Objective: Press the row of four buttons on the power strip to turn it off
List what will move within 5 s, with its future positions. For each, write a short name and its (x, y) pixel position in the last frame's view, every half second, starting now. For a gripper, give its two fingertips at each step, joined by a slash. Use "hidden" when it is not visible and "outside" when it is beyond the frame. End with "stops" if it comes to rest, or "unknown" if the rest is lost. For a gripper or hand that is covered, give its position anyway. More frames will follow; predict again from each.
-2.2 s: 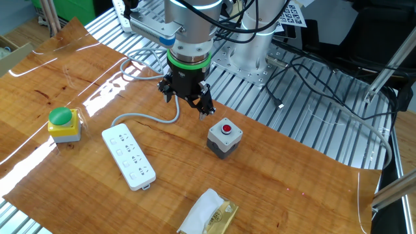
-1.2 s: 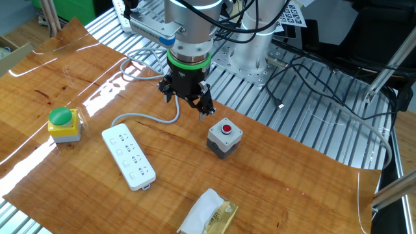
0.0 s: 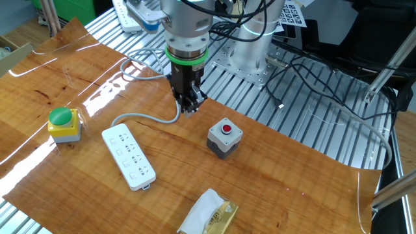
gripper: (188, 114)/(185, 111) (187, 113)/(187, 113) (189, 114)/(189, 114) (189, 113)/(189, 113) (188, 114)/(188, 114) (182, 113)/(182, 113) (178, 113)/(178, 113) (176, 112)/(176, 112) (176, 112)/(176, 112) (171, 111)/(171, 111) (166, 109)/(166, 109)

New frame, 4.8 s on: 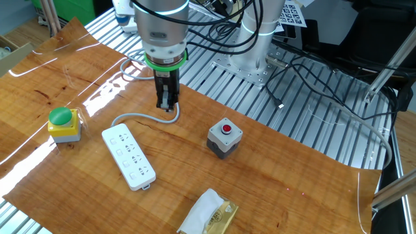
gripper: (169, 110)/(169, 110) (165, 109)/(165, 109) (162, 111)/(162, 111) (154, 114)/(157, 109) (148, 115)/(151, 109) (139, 116)/(143, 111) (131, 118)/(136, 113) (123, 119)/(128, 114) (117, 122)/(122, 117) (116, 123)/(120, 118) (109, 124)/(113, 119)

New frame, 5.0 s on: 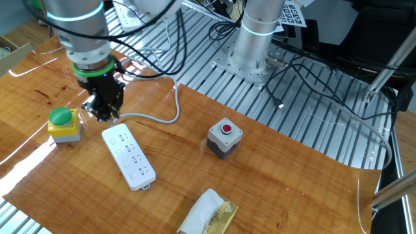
gripper: (110, 123)/(114, 118) (111, 127)/(115, 122) (109, 128)/(113, 123) (110, 129)/(117, 120) (107, 132)/(119, 116) (105, 133)/(117, 117) (106, 137)/(121, 118) (104, 147)/(124, 120) (102, 157)/(123, 130) stops

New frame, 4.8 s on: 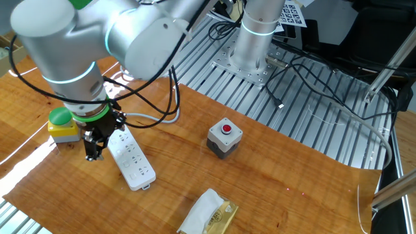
gripper: (101, 157)/(121, 130) (102, 155)/(122, 128) (102, 157)/(121, 129) (103, 155)/(121, 132) (104, 153)/(121, 133) (103, 154)/(121, 133) (103, 154)/(121, 132) (99, 154)/(121, 127) (102, 143)/(124, 117) (106, 136)/(128, 112) (113, 132)/(137, 111)

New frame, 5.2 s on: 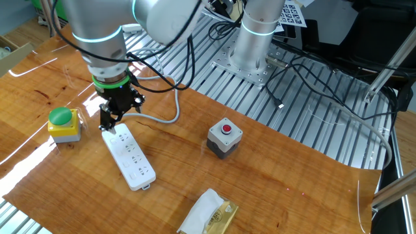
gripper: (113, 131)/(138, 111) (113, 130)/(141, 114) (116, 132)/(144, 116) (114, 134)/(143, 118) (114, 134)/(143, 119) (116, 135)/(141, 122) (116, 135)/(140, 124) (116, 135)/(140, 124) (115, 135)/(139, 123) (115, 135)/(138, 123) (112, 136)/(142, 121)

